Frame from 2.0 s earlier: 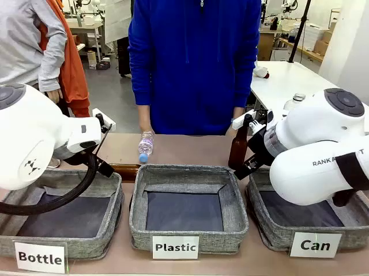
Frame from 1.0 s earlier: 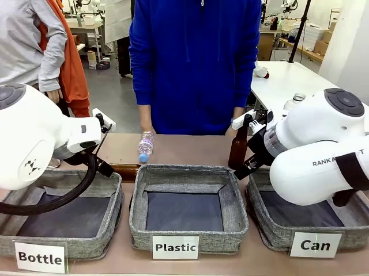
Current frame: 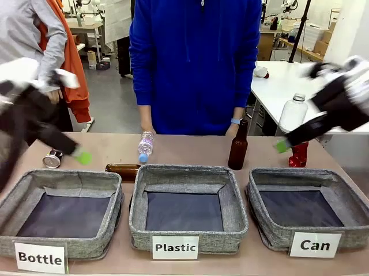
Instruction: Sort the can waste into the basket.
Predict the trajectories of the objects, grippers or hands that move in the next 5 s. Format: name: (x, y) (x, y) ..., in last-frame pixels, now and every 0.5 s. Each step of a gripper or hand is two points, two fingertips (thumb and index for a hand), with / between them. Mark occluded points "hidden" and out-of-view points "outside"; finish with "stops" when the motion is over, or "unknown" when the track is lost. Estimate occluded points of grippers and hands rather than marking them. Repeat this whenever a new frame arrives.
brown glass bottle: (239, 147) (239, 147) (239, 147) (239, 147) (239, 147) (212, 125) (182, 112) (129, 136) (78, 197) (82, 209) (81, 209)
hand on the left: (155, 137)/(150, 144) (155, 137)/(150, 144) (154, 137)/(150, 144) (155, 137)/(150, 144) (155, 136)/(150, 143) (170, 132)/(163, 136) (182, 99)/(172, 120) (143, 129)/(120, 140) (94, 183)/(66, 191) (90, 186)/(67, 195) (137, 134)/(129, 136)
hand on the right: (226, 137)/(230, 144) (226, 137)/(230, 144) (228, 132)/(236, 141) (236, 121)/(253, 134) (231, 144)/(236, 150) (208, 126)/(201, 124) (192, 111)/(187, 119) (211, 126)/(215, 130) (226, 135)/(230, 138) (226, 136)/(231, 140) (236, 136)/(240, 142)
robot's left gripper: (94, 162)/(80, 153) outside outside outside outside (51, 108)/(30, 117) (63, 122)/(40, 124) (55, 132)/(31, 132) outside outside outside
robot's right gripper: (293, 142)/(272, 150) outside outside outside stops

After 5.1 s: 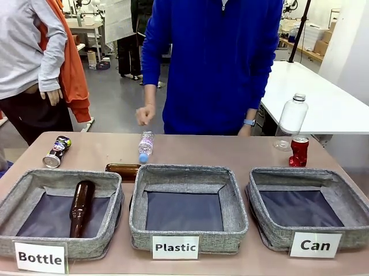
large clear plastic bottle: (291, 122) (291, 122) (291, 122) (291, 122) (291, 122) (291, 122) (276, 118) (237, 116) (208, 139) (196, 177) (189, 217)
dented black can: (57, 152) (57, 152) (57, 152) (57, 152) (57, 152) (57, 152) (57, 150) (47, 139) (17, 142) (11, 150) (27, 152)
hand on the left: (146, 123)/(142, 124) (159, 134)/(155, 140) (150, 135)/(145, 142) (145, 136)/(140, 143) (152, 135)/(147, 142) (159, 135)/(153, 142) (161, 135)/(155, 142) (160, 134)/(155, 141) stops
hand on the right: (238, 136)/(242, 142) (233, 136)/(237, 142) (221, 135)/(225, 141) (226, 135)/(231, 140) (249, 129)/(261, 129) (272, 124)/(291, 117) (274, 117)/(280, 120) (242, 120)/(234, 133) (220, 137)/(211, 157) (221, 141)/(211, 165) (230, 133)/(219, 155)
robot's left gripper: outside (23, 120)/(12, 131) (69, 130)/(46, 132) (71, 136)/(48, 138) (72, 147)/(49, 147) (67, 152)/(55, 151) (67, 152)/(55, 152) (66, 143)/(56, 144) (28, 148)/(21, 148) (13, 160)/(9, 159) (44, 156)/(40, 154)

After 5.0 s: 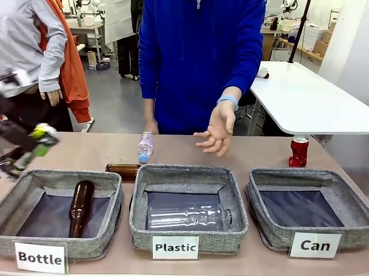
brown glass bottle: (131, 173) (131, 173) (131, 173) (131, 173) (131, 173) (131, 173) (131, 173) (140, 157) (157, 132) (159, 121) (100, 148)
dented black can: (27, 152) (108, 152) (186, 141) (248, 156) (310, 171) (322, 184) (317, 200) (315, 203) stops
hand on the left: (157, 133)/(153, 140) (154, 134)/(149, 141) (145, 135)/(141, 141) (144, 135)/(139, 141) (143, 135)/(138, 141) outside outside (142, 145)/(137, 163) (153, 124)/(154, 138) (153, 117)/(169, 122) (101, 140)/(108, 151)
hand on the right: (230, 133)/(219, 155) (227, 124)/(215, 133) (225, 136)/(229, 142) (222, 136)/(226, 142) (219, 136)/(223, 143) (220, 136)/(225, 143) (224, 136)/(228, 143) stops
robot's left gripper: (44, 156)/(40, 154) (114, 166)/(110, 159) (212, 155)/(208, 142) (307, 179)/(307, 164) (328, 182)/(326, 169) (338, 199)/(325, 172) (340, 195)/(327, 169) (331, 178)/(314, 151) (294, 144)/(273, 126) (284, 143)/(264, 126) (216, 92)/(197, 98)

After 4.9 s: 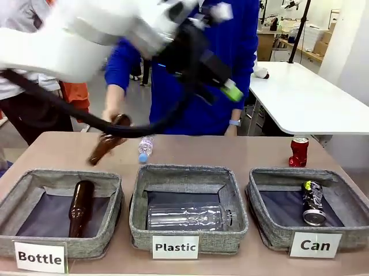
brown glass bottle: (110, 138) (59, 190) (53, 206) (56, 209) stops
hand on the left: (107, 130)/(123, 141) (75, 178)/(50, 187) (67, 194)/(39, 204) (101, 160)/(86, 164) (151, 123)/(145, 129) (145, 135)/(141, 141) (140, 135)/(135, 141) (141, 135)/(137, 141) (145, 135)/(141, 141) (158, 135)/(152, 140) (163, 132)/(150, 138)
hand on the right: (225, 136)/(229, 143) (226, 133)/(230, 138) (226, 133)/(231, 136) (222, 134)/(227, 139) (217, 136)/(222, 142) (214, 136)/(219, 143) (216, 136)/(221, 142) (217, 137)/(221, 144) (219, 136)/(224, 142) (225, 136)/(229, 142) (238, 137)/(241, 143)
robot's left gripper: (239, 100)/(218, 102) (242, 142)/(221, 137) (289, 167)/(265, 152) (283, 156)/(259, 144) (220, 115)/(199, 116) (113, 124)/(103, 143) (40, 146)/(47, 171) stops
robot's right gripper: outside (363, 174)/outside outside outside (336, 172)/(347, 152) (266, 164)/(272, 137) (303, 152)/(311, 122) (311, 150)/(318, 121) (309, 151)/(317, 121) (308, 151)/(316, 121) (337, 112)/(343, 96)

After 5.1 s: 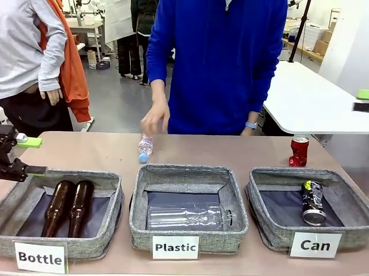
small plastic bottle with blue cap: (146, 146) (153, 144) (174, 134) (183, 164) (186, 197) (182, 201) stops
hand on the left: (164, 132)/(149, 137) (160, 145)/(149, 150) (174, 128)/(183, 137) (193, 153)/(195, 163) (203, 171)/(196, 179) (172, 126)/(172, 131) (152, 135)/(147, 141) (146, 135)/(142, 142) (142, 136)/(137, 143) (140, 135)/(135, 142) (139, 136)/(133, 143)
hand on the right: (240, 137)/(244, 143) (240, 137)/(243, 143) (234, 137)/(238, 143) (232, 136)/(236, 143) (231, 136)/(235, 142) (228, 137)/(232, 143) (220, 137)/(224, 143) (217, 137)/(221, 144) stops
robot's right gripper: (354, 107)/(359, 94) outside outside (356, 133)/(352, 144) (335, 131)/(331, 146) (324, 141)/(321, 155) (312, 149)/(311, 163) (305, 151)/(303, 164) (298, 149)/(294, 159) (290, 153)/(290, 153) (290, 153)/(290, 154)

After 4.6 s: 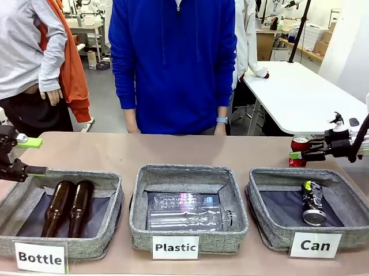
dented red can: (299, 152) (304, 150) (313, 142) (338, 134) (348, 164) (345, 178) (320, 189) (285, 199) (284, 202) (293, 204) (293, 204)
hand on the left: (140, 135)/(134, 142) (138, 136)/(133, 143) (138, 136)/(133, 143) (141, 136)/(137, 143) (152, 135)/(147, 142) (160, 135)/(155, 142) stops
hand on the right: (214, 137)/(219, 143) (216, 136)/(221, 143) (217, 136)/(223, 142) (217, 136)/(223, 143) (223, 137)/(228, 143) (228, 136)/(232, 143) stops
robot's right gripper: (291, 152)/(290, 154) (290, 153)/(289, 155) (296, 142)/(296, 142) (321, 126)/(321, 126) (332, 186)/(332, 186) (327, 195)/(327, 197) (322, 179)/(326, 189) (322, 169)/(329, 188) (314, 165)/(323, 171) (296, 144)/(308, 121) (296, 147)/(306, 126)

